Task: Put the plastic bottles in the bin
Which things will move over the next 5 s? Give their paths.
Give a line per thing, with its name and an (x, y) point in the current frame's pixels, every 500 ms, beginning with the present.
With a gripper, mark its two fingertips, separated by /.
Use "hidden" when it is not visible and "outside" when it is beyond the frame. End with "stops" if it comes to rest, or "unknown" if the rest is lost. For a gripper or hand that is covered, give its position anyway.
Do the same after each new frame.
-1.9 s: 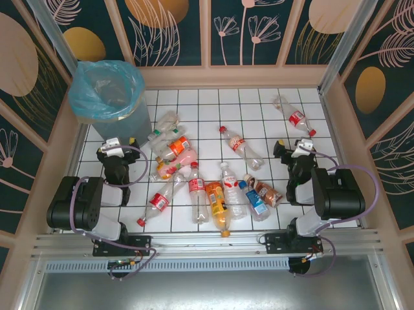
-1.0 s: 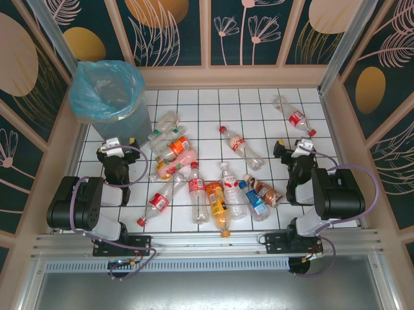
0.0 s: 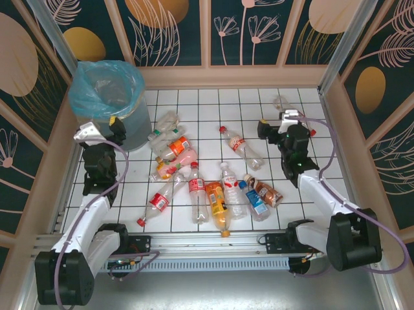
clear bottle with red cap and red-white label: (243, 149) (243, 149) (243, 149) (243, 149) (242, 148) (241, 145) (230, 129) (214, 119) (209, 121) (203, 112) (165, 83)
robot's left gripper: (90, 126)/(111, 117) (102, 111)/(122, 107) (143, 105)/(161, 108) (186, 114)/(202, 122) (190, 116)/(206, 123) (191, 117)/(206, 123) (190, 106)/(208, 110) (180, 91)/(196, 91) (186, 90)/(193, 89) (185, 86)/(189, 86) (139, 46)/(146, 44)
robot's right gripper: (264, 121)/(287, 120) (240, 135)/(260, 131) (236, 138)/(256, 132) (236, 145)/(255, 139) (234, 152)/(251, 146) (238, 152)/(248, 147) (226, 135)/(236, 130) (209, 125)/(216, 118) (204, 129)/(210, 121) (200, 131)/(213, 113) (206, 117)/(225, 100)

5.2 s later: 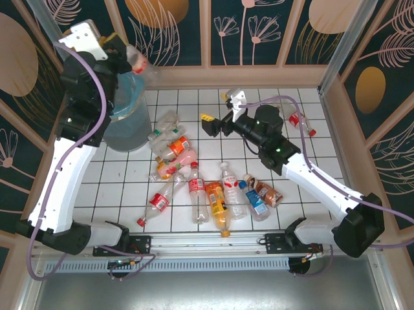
clear bottle with red cap and red-white label: (140, 67) (111, 78) (116, 96) (118, 105) hidden (118, 105) stops
clear bottle with red label: (294, 115) (294, 115) (294, 115) (294, 115) hidden (293, 115) (288, 116) (281, 117) (269, 118) (242, 122) (224, 129)
robot's left gripper: (106, 39)/(113, 36) (70, 37)/(78, 33) (91, 71)/(106, 66) (88, 65)/(108, 59) (137, 57)/(160, 60) (190, 91)/(208, 102) (194, 98)/(211, 108) (194, 99)/(211, 108) (200, 114)/(211, 132) (224, 128)/(224, 145) (232, 149)/(227, 162)
robot's right gripper: (202, 114)/(221, 97) (184, 123)/(201, 104) (183, 124)/(201, 105) (201, 117)/(222, 105) (286, 98)/(306, 107) (287, 104)/(307, 110) (277, 109)/(297, 110) (277, 116)/(290, 116) (267, 116)/(276, 119) (230, 118)/(237, 123) (215, 123)/(222, 129)

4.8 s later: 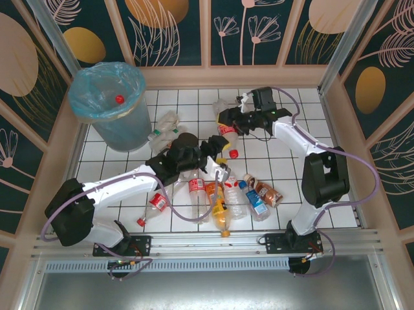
clear bottle with red label: (226, 128) (222, 131) (220, 132) (218, 130) (191, 92) (125, 49) (109, 88) hidden hidden hidden hidden
robot's left gripper: (231, 144)/(226, 159) (234, 153)/(229, 164) (232, 158)/(232, 158) (232, 148)/(232, 150) (201, 72)/(204, 75) (107, 26)/(111, 26) (86, 56)/(89, 55) (89, 79)/(92, 78) (82, 82)/(102, 76) (77, 76)/(97, 71) (137, 78)/(156, 83)
robot's right gripper: (217, 122)/(223, 128) (212, 126)/(218, 131) (211, 128)/(219, 134) (226, 108)/(241, 118) (254, 80)/(269, 92) (236, 91)/(251, 101) (226, 96)/(243, 104) (215, 106)/(234, 111) (216, 108)/(235, 113) (218, 110)/(237, 114) (226, 140)/(244, 141)

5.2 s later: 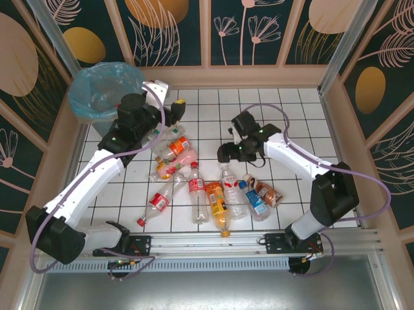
clear water bottle with white cap: (233, 192) (233, 192) (233, 192) (233, 192) (233, 192) (231, 186) (228, 173) (223, 161) (218, 150) (212, 138) (192, 126)
robot's left gripper: (163, 91)/(181, 99) (177, 105)/(192, 111) (175, 104)/(190, 110) (174, 104)/(190, 110) (174, 104)/(190, 110) (174, 104)/(190, 110) (177, 99)/(192, 104) (191, 96)/(204, 100) (199, 104)/(207, 107) (202, 105)/(208, 107) (198, 100)/(201, 101)
robot's right gripper: (222, 158)/(239, 157) (222, 177)/(238, 176) (221, 181)/(237, 179) (219, 180)/(236, 178) (218, 179)/(235, 177) (219, 179)/(233, 176) (217, 166)/(228, 163) (210, 136)/(220, 133) (203, 124)/(212, 120) (202, 124)/(211, 120) (198, 123)/(217, 115)

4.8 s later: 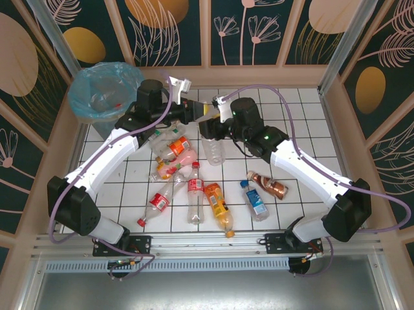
clear water bottle with white cap: (210, 136) (170, 115) (130, 94) (104, 84) (106, 96) (106, 102) stops
robot's left gripper: (203, 105)/(206, 106) (179, 78)/(184, 79) (87, 30)/(94, 28) (81, 61)/(86, 60) (77, 62)/(93, 57) (80, 57)/(95, 52) (127, 56)/(143, 58) (160, 101)/(174, 105) stops
robot's right gripper: (200, 124)/(212, 118) (202, 116)/(224, 106) (203, 111)/(226, 100) (203, 115)/(226, 104) (202, 116)/(225, 106) (203, 118)/(226, 108) (202, 148)/(220, 143) (195, 168)/(210, 166) (190, 177)/(206, 175) (189, 180)/(204, 178) (188, 181)/(201, 180)

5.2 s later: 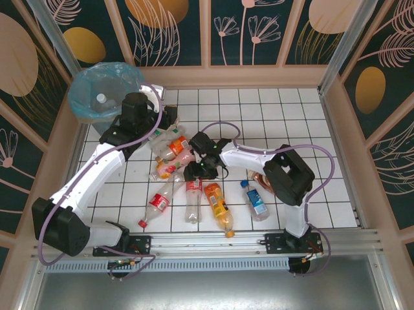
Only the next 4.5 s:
clear bottle with red label: (193, 194) (195, 181) (197, 168) (197, 161) (197, 159) (197, 158) (181, 123) (154, 85) (105, 75) (105, 96)
cola bottle with red label: (162, 199) (164, 200) (168, 202) stops
robot's left gripper: (160, 104)/(174, 107) (159, 93)/(174, 95) (178, 98)/(190, 100) (191, 107)/(200, 109) (196, 114)/(203, 116) (199, 118)/(203, 120) (193, 106)/(197, 107) (119, 36)/(127, 36) (70, 34)/(77, 31) (76, 67)/(85, 64)
robot's right gripper: (189, 180)/(201, 179) (191, 167)/(202, 166) (191, 152)/(201, 148) (194, 145)/(203, 140) (194, 144)/(203, 138) (194, 144)/(203, 138) (191, 143)/(211, 132) (193, 135)/(214, 123) (193, 135)/(213, 123) (194, 139)/(214, 127)

